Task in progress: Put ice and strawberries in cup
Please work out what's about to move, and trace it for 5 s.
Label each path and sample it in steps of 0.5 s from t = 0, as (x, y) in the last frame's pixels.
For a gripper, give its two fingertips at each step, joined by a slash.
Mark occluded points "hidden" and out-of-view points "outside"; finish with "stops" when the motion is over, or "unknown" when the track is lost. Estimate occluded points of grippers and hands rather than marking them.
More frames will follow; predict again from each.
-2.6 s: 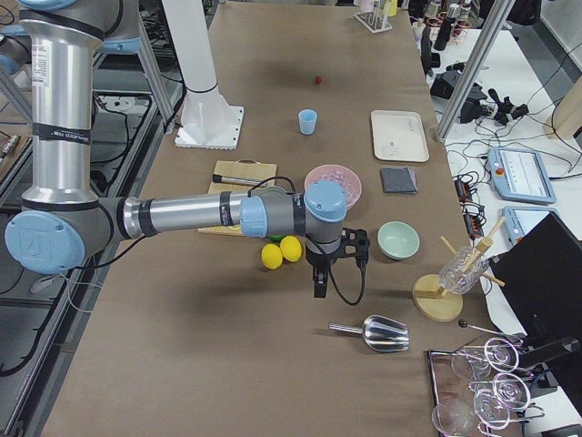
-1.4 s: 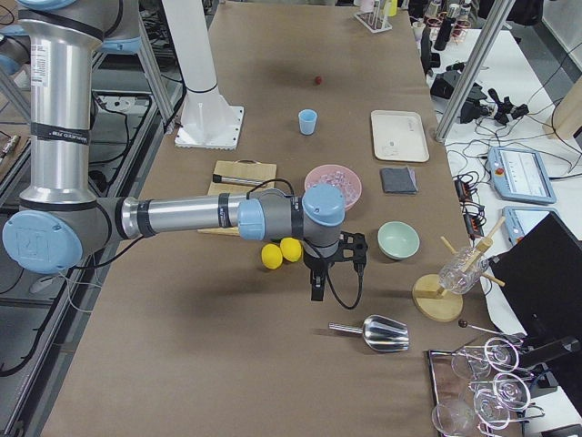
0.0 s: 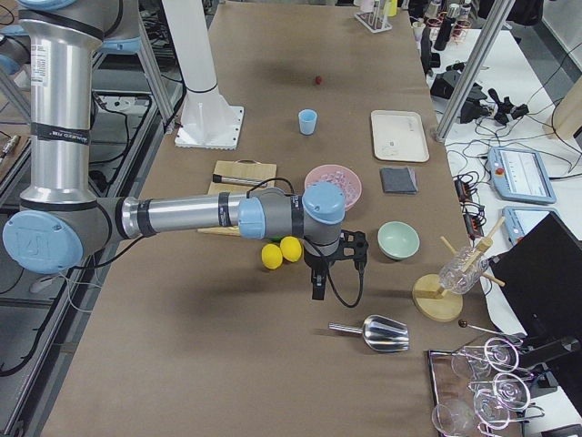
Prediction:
robot's right gripper: (318, 265)/(318, 295) (320, 263)/(320, 293) (321, 264)/(321, 294) (321, 259)/(321, 289) (325, 252)/(327, 282) (337, 227)/(339, 255) (343, 194)/(344, 219) (340, 179)/(340, 201) (341, 175)/(342, 194) (338, 179)/(340, 194) (334, 185)/(337, 198)

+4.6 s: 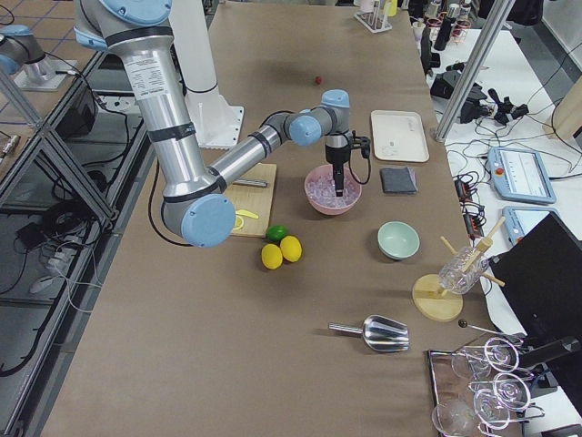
robot's right gripper: (337, 182)/(338, 196) (334, 186)/(337, 198) (333, 191)/(336, 202) (333, 193)/(336, 203) (334, 197)/(336, 207) (334, 198)/(336, 207) (335, 200)/(337, 207) (334, 201)/(336, 208) (335, 202)/(337, 208) (336, 204)/(337, 206) (339, 200)/(339, 203)

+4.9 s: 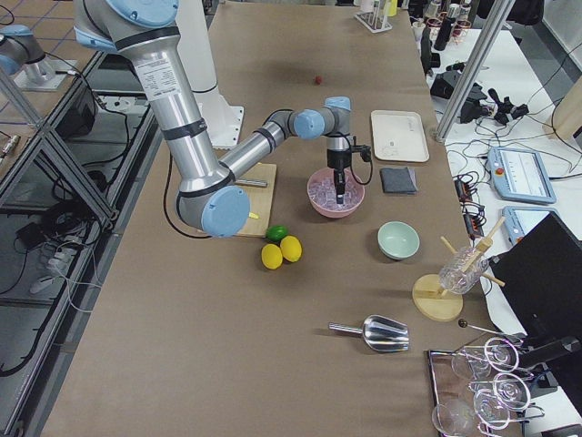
clear ice cube: (340, 200) (342, 189) (331, 157) (319, 123) (312, 113) (306, 113) hidden hidden hidden hidden hidden
robot's right gripper: (338, 202)/(339, 205) (340, 186)/(341, 189) (336, 147)/(336, 151) (322, 116)/(322, 121) (308, 107)/(309, 112) (302, 106)/(303, 111) (304, 109)/(305, 113) (305, 100)/(307, 112) (320, 93)/(321, 111) (331, 112)/(331, 131) (330, 128)/(333, 147)

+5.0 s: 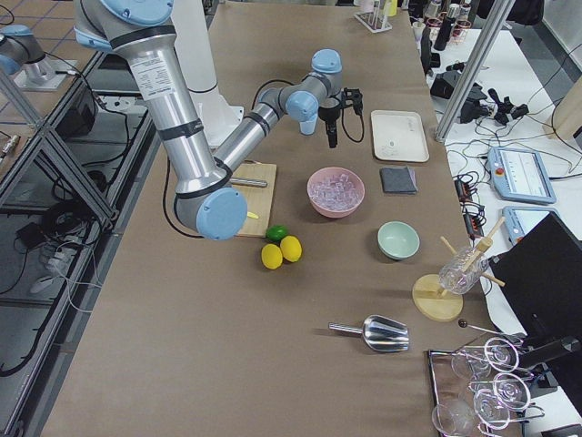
robot's right gripper: (330, 130)/(334, 149) (338, 153)/(346, 172) (343, 171)/(352, 191) (339, 173)/(347, 194) (331, 180)/(338, 200) (326, 181)/(333, 201) (327, 180)/(333, 199) (331, 179)/(337, 198) (333, 180)/(340, 198) (333, 184)/(338, 200) (332, 187)/(335, 194)

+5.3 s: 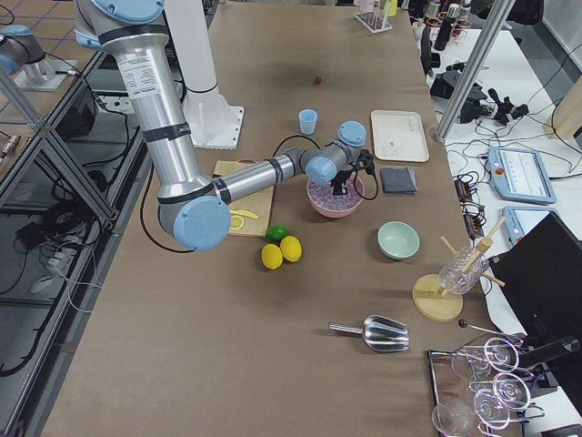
robot's right gripper: (333, 183)/(335, 189) (334, 160)/(335, 166) (329, 128)/(331, 134) (317, 113)/(317, 119) (306, 111)/(307, 117) (304, 109)/(304, 114) (306, 108)/(307, 113) (311, 105)/(312, 117) (320, 101)/(321, 119) (324, 122)/(329, 141) (327, 149)/(334, 169)

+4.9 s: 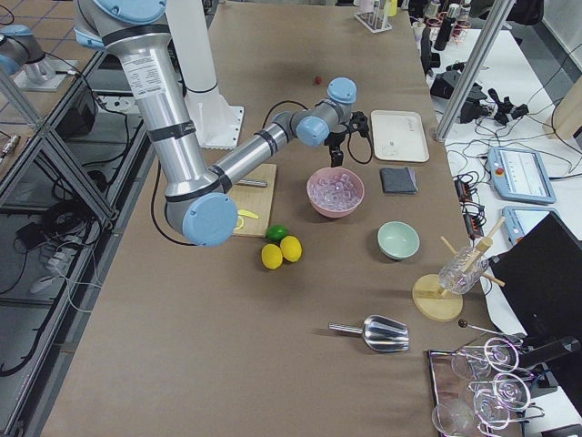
robot's right gripper: (326, 144)/(333, 164) (331, 166)/(336, 186) (331, 175)/(336, 194) (333, 180)/(339, 198) (331, 183)/(336, 200) (327, 183)/(332, 200) (325, 185)/(330, 200) (324, 188)/(328, 202) (324, 189)/(327, 202) (325, 190)/(327, 195) (330, 178)/(331, 183)

